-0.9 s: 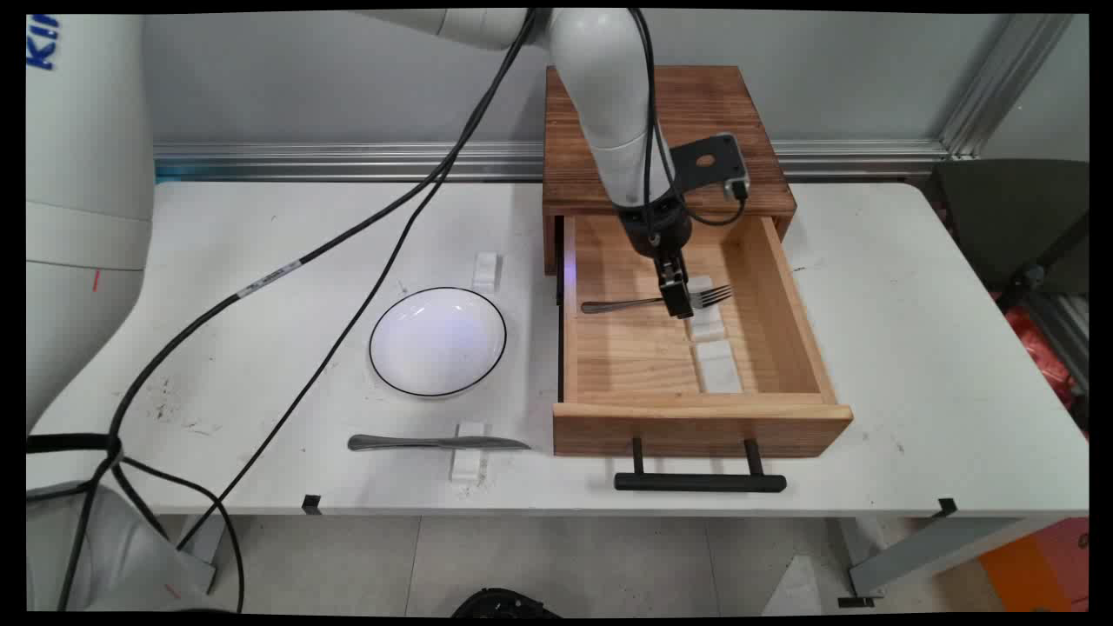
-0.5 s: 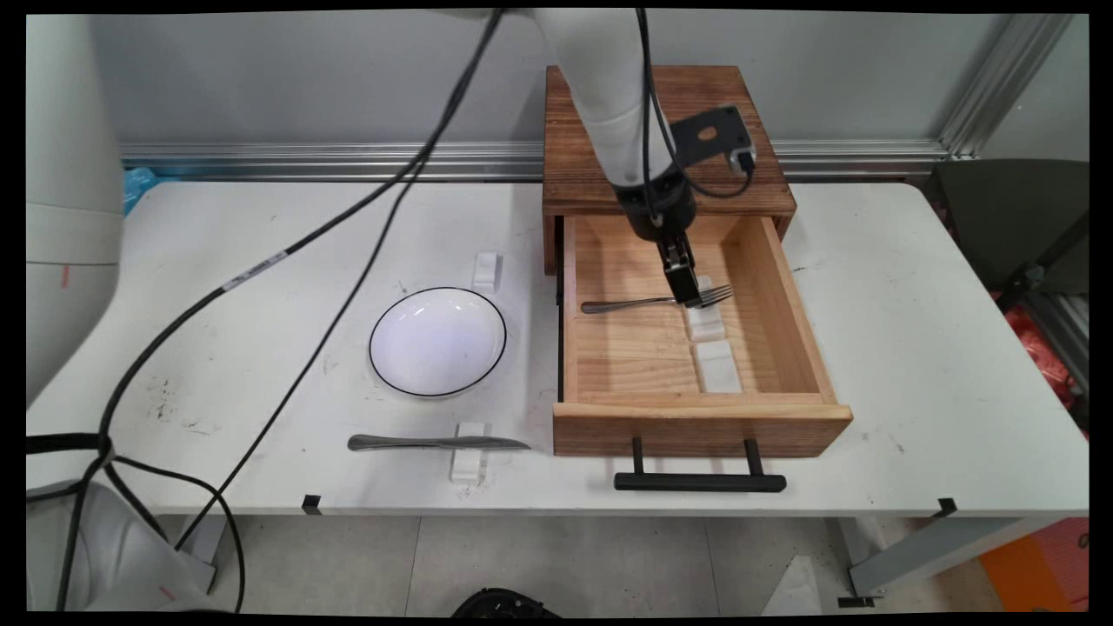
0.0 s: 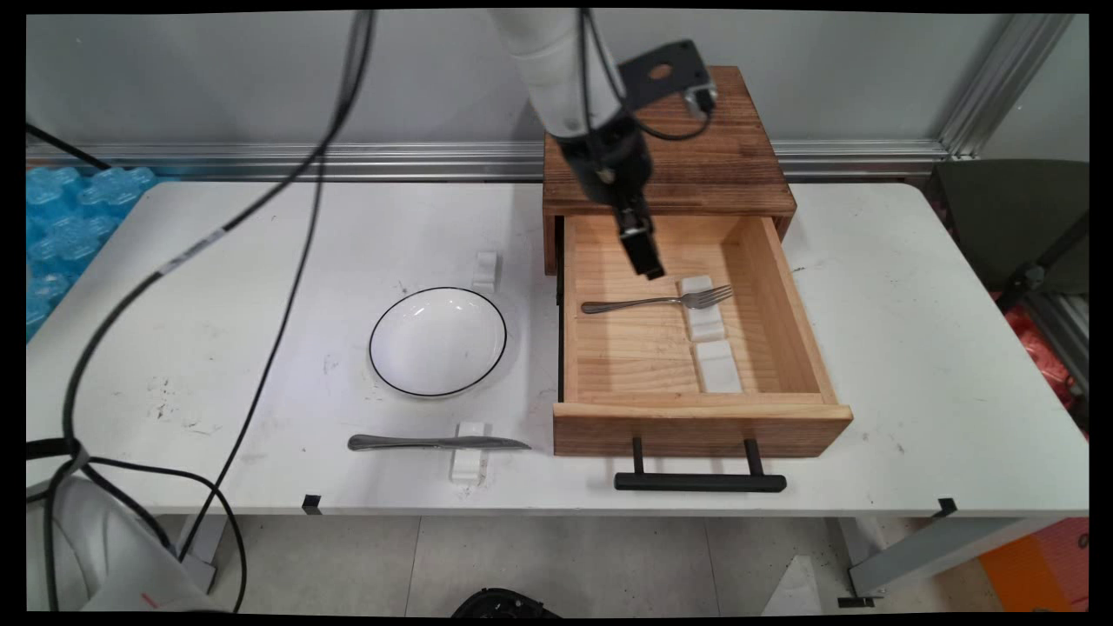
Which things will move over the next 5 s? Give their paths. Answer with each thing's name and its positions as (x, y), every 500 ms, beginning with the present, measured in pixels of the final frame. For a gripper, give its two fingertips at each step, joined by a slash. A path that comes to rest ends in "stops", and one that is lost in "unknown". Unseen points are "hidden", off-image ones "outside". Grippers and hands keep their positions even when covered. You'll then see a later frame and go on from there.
black robot gripper: (654, 277)/(643, 235) (560, 284)/(558, 218) (462, 331)/(469, 257) (420, 381)/(433, 306) (408, 424)/(422, 349) (401, 455)/(415, 380) (400, 471)/(415, 398) (403, 480)/(418, 407) (410, 479)/(422, 419) (417, 466)/(425, 439) (421, 463)/(426, 451)

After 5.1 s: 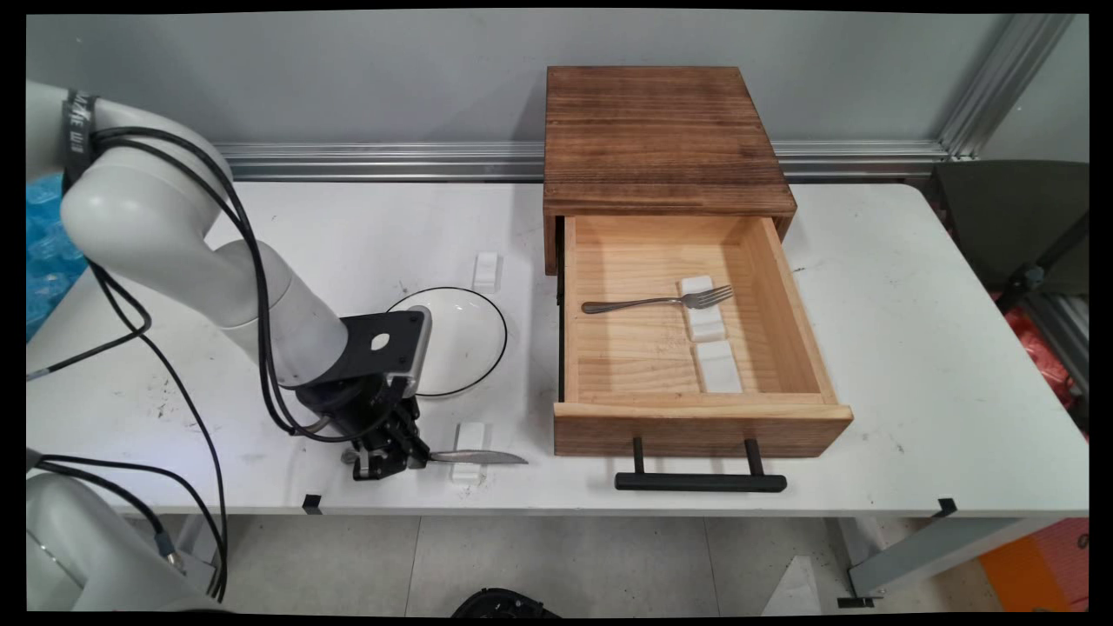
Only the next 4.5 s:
silver table knife: (435, 457) (419, 447) (387, 409) (447, 331) (559, 304) (632, 313) (673, 329) (693, 346) (697, 358) (689, 367)
black robot gripper: (421, 464)/(426, 452) (403, 453)/(407, 441) (375, 416)/(380, 402) (430, 341)/(434, 327) (540, 316)/(540, 302) (612, 324)/(611, 310) (657, 340)/(655, 326) (682, 357)/(680, 343) (687, 366)/(686, 352) (684, 373)/(682, 359)

